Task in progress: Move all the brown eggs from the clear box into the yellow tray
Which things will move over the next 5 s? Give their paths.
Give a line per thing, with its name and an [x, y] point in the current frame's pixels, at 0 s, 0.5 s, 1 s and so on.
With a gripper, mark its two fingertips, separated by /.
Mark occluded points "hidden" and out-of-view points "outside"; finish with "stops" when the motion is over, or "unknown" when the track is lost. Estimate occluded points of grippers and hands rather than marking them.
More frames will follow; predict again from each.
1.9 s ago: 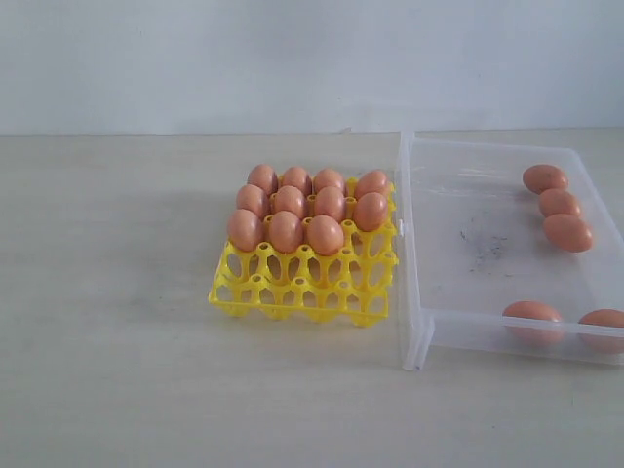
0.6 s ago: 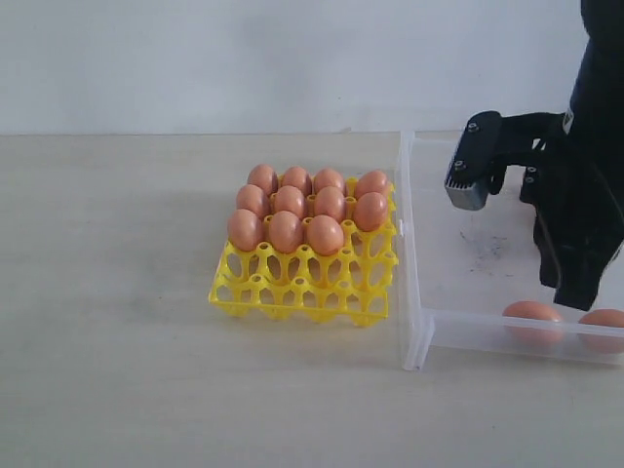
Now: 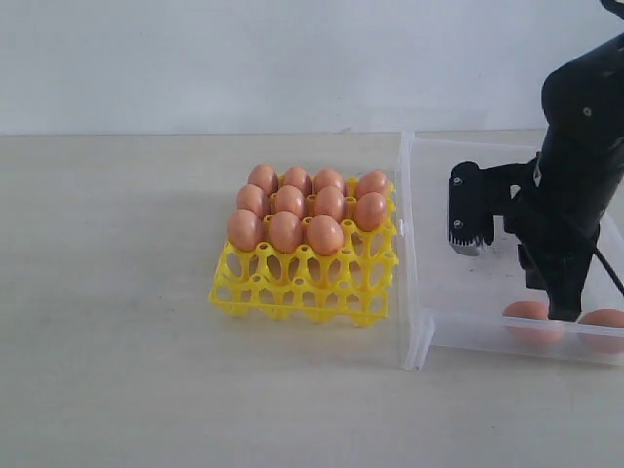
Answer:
brown egg: [533, 323] [533, 323] [538, 327] [552, 337] [543, 335] [537, 330] [477, 285] [416, 240] [356, 195] [363, 219] [363, 228]
clear plastic box: [521, 251] [521, 252] [522, 259] [525, 271] stops
robot's right gripper: [534, 281]/[532, 263] [541, 314]/[542, 254] [520, 321]/[525, 273] [526, 357]/[529, 310] [549, 360]/[560, 314] [527, 341]/[534, 296] [453, 269]/[478, 246] [416, 176]/[449, 174] [330, 202]/[356, 193] [342, 228]/[368, 216] [346, 248]/[371, 230]

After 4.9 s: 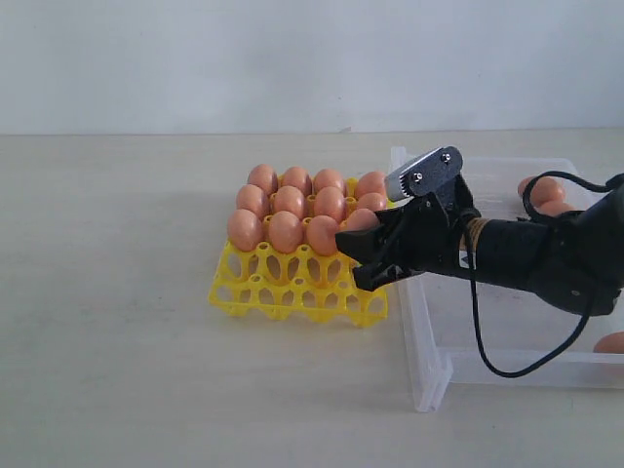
brown egg: [362, 228] [369, 227] [370, 229] [369, 231] stops
robot's right gripper: [341, 243]/[366, 226] [355, 245]/[379, 224] [351, 250]/[377, 229] [349, 253]/[378, 229] [353, 240]/[384, 217] [359, 217]/[370, 209] [367, 228]/[367, 228] [354, 273]/[354, 273] [367, 200]/[367, 200] [345, 121]/[345, 121] [360, 240]/[360, 240]

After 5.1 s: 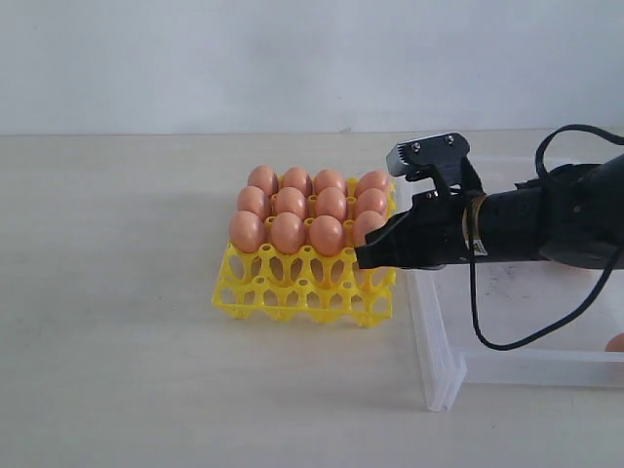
robot's right gripper: [369, 240]/[369, 240] [374, 226]/[374, 226] [367, 246]/[367, 245] [357, 262]/[357, 262] [468, 127]/[468, 127] outside outside outside [515, 178]/[515, 178] [601, 178]/[608, 168] [571, 209]/[592, 171]

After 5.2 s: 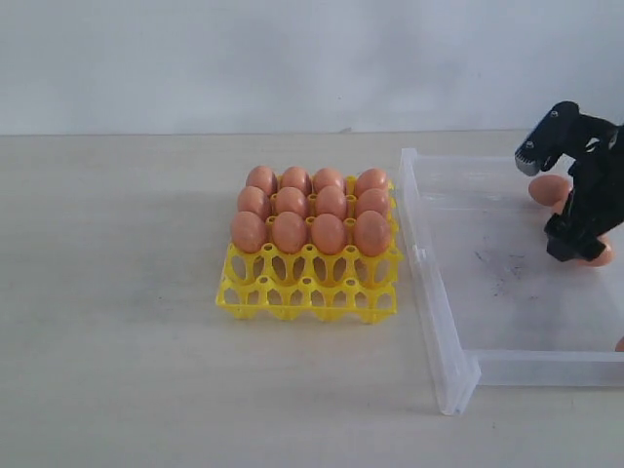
brown egg: [586, 247] hidden hidden hidden [577, 251] hidden hidden [268, 200] [223, 253] [226, 269] [244, 279]
robot's right gripper: [558, 251]/[596, 199] [571, 267]/[605, 221] [572, 283]/[602, 235] [570, 280]/[598, 233] [561, 257]/[584, 233] [526, 188]/[562, 185] [400, 191]/[423, 182] [226, 224]/[246, 204] [220, 274]/[236, 249] [209, 286]/[219, 254] [242, 300]/[252, 271]

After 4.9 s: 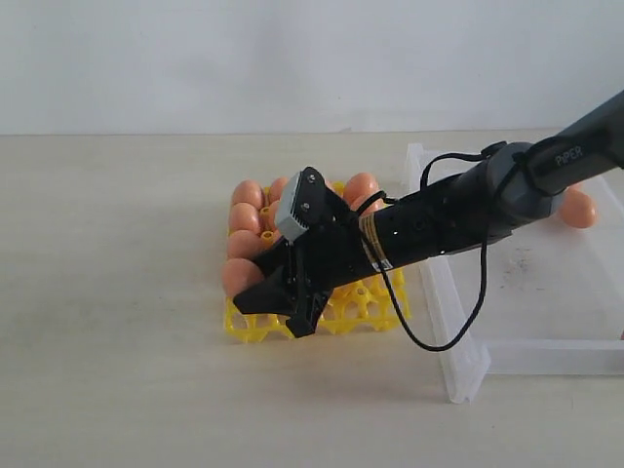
brown egg: [243, 280] [251, 274] [264, 262] [271, 254] [274, 238] [269, 224] [312, 201] [300, 210] [280, 216] [283, 229] [283, 227]
yellow egg tray: [311, 263] [316, 259] [331, 253] [337, 245] [340, 239] stops
robot's right gripper: [237, 302]/[246, 272] [247, 302]/[258, 272] [256, 304]/[269, 272] [258, 292]/[274, 262] [257, 268]/[274, 244] [242, 250]/[260, 226] [290, 222]/[309, 200] [280, 244]/[298, 222] [258, 246]/[278, 223] [262, 266]/[280, 242] [260, 248]/[280, 228]

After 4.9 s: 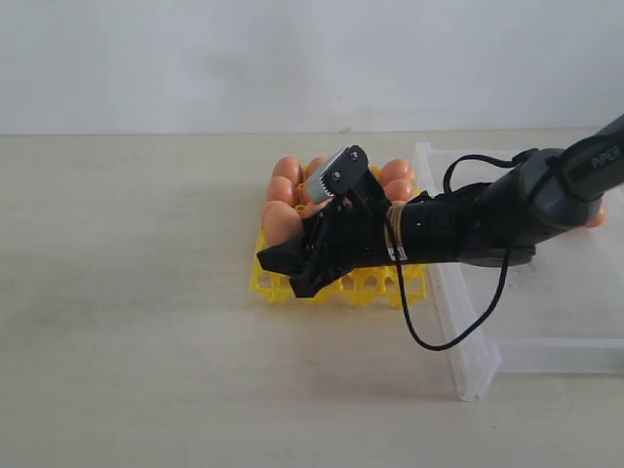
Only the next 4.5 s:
brown egg: [283, 226] [282, 231] [282, 235] stops
robot's right gripper: [262, 257]/[281, 235] [257, 259]/[278, 239] [264, 263]/[285, 244] [264, 265]/[290, 242] [261, 256]/[294, 233] [262, 251]/[295, 228] [267, 226]/[289, 212] [271, 241]/[271, 241] [280, 263]/[281, 263] [277, 225]/[277, 225]

